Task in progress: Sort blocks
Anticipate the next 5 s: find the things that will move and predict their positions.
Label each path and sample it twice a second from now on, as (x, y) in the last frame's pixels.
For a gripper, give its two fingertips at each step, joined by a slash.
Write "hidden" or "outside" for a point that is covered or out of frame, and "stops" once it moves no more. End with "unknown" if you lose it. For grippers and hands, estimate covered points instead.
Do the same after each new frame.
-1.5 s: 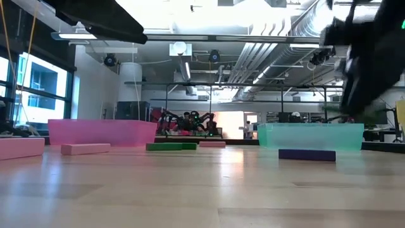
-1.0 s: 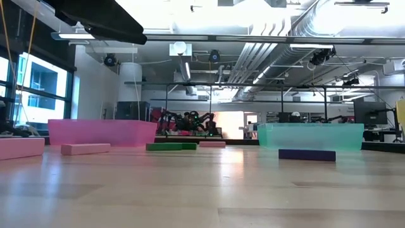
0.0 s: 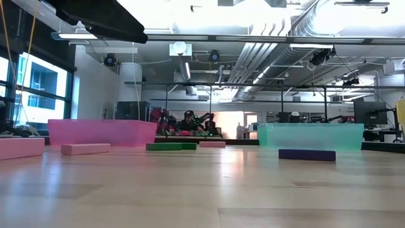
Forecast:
purple block: (307, 155) (307, 155) (307, 155) (307, 155) (307, 155) (307, 155) (296, 145) (254, 102) hidden hidden hidden
robot's left gripper: (148, 39)/(144, 32) (148, 39)/(149, 33) (112, 85)/(113, 84) (83, 78)/(90, 77) (104, 101)/(109, 102) (146, 70)/(147, 66) (153, 62)/(153, 57) (160, 52)/(160, 46) (199, 26)/(199, 18) outside outside
robot's right gripper: outside outside/(385, 13) (256, 4)/(248, 27) (199, 36)/(206, 52) (200, 73)/(212, 76) (273, 155)/(271, 147) (300, 173)/(297, 167) (221, 71)/(222, 74) outside outside outside

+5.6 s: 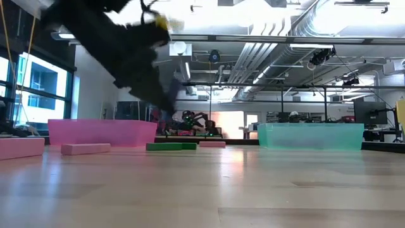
pink block: (19, 148) (19, 148) (19, 148) (19, 148) (19, 148) (19, 148) (19, 148) (19, 148) (19, 148) (30, 136) (82, 83)
robot's left gripper: (172, 108)/(174, 109) (128, 100)/(129, 102) (115, 122)/(117, 123) (112, 133)/(115, 134) (115, 114)/(120, 117) (127, 82)/(131, 80) (100, 45)/(90, 24) (14, 113)/(18, 105) (13, 145)/(21, 144) (21, 155)/(21, 156) (114, 80)/(112, 76)
robot's right gripper: outside outside outside outside outside outside outside outside outside outside (195, 17)/(197, 34)

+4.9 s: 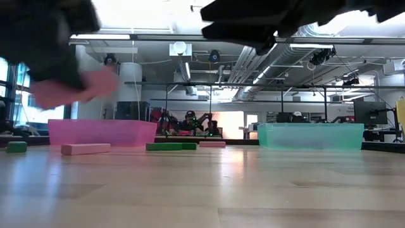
pink block: (75, 87) (109, 68) (143, 48) (222, 59) (296, 114) (327, 128) hidden hidden hidden hidden hidden
robot's left gripper: (89, 98)/(87, 94) (162, 41)/(161, 37) (162, 41)/(160, 37) (165, 74)/(165, 66) (174, 96)/(175, 90) (174, 97)/(175, 90) (174, 97)/(175, 90) (174, 96)/(175, 90) (126, 94)/(126, 87) (44, 102)/(49, 97) (14, 127)/(24, 130)
robot's right gripper: (202, 17)/(203, 33) (169, 24)/(176, 39) (155, 22)/(157, 26) (221, 44)/(222, 45) (289, 103)/(290, 102) (318, 122)/(321, 120) (324, 129)/(331, 126) (292, 104)/(302, 102) (244, 50)/(253, 57) (223, 92)/(232, 94) (218, 95)/(228, 97)

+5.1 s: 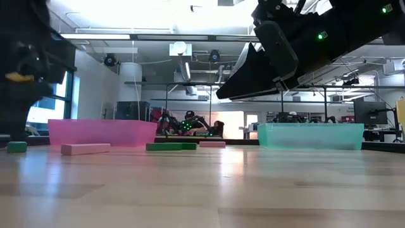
green block: (16, 147) (32, 147) (32, 147) (32, 147) (75, 93) (118, 39) (151, 7) (168, 9) (185, 11) (205, 20) (221, 27)
robot's left gripper: (8, 132)/(18, 137) (36, 146)/(40, 148) (47, 119)/(32, 125) (47, 137)/(35, 144) (46, 150)/(40, 154) (114, 92)/(113, 91) outside outside outside outside (196, 5)/outside
robot's right gripper: (218, 95)/(228, 97) (218, 93)/(228, 96) (217, 91)/(227, 95) (217, 91)/(227, 95) (217, 91)/(227, 95) (211, 83)/(220, 89) (186, 21)/(194, 39) outside/(186, 19) outside/(187, 13) outside/(182, 7) (242, 20)/(243, 26)

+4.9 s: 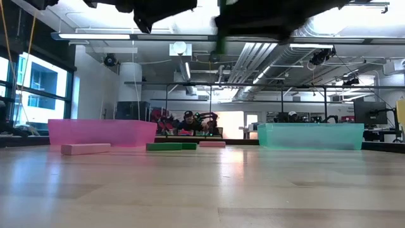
purple block: hidden hidden hidden hidden hidden hidden hidden hidden hidden (389, 153) (343, 153)
robot's left gripper: (196, 2)/outside (196, 7)/outside (196, 7)/outside (196, 7)/outside (196, 8)/outside (195, 11)/outside (194, 14)/outside stops
robot's right gripper: (214, 26)/(216, 30) outside outside outside outside outside outside outside outside outside (308, 98)/(308, 98)

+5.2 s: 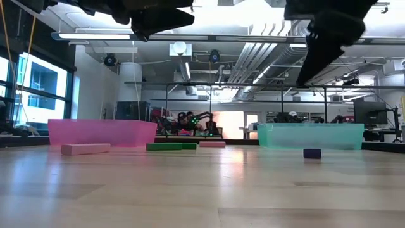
purple block: (312, 153) (312, 153) (302, 143) (263, 103) hidden hidden hidden (166, 35) (132, 92) hidden hidden
robot's left gripper: (193, 18)/(192, 2) (194, 20)/(192, 4) (194, 20)/(192, 4) (187, 44)/(184, 37) outside outside outside (167, 47)/(169, 46) (128, 96)/(131, 97) (100, 133)/(103, 135) (111, 115)/(119, 117)
robot's right gripper: (298, 84)/(298, 84) (315, 146)/(294, 135) (325, 164)/(306, 159) (240, 64)/(239, 66) outside outside outside outside outside outside outside

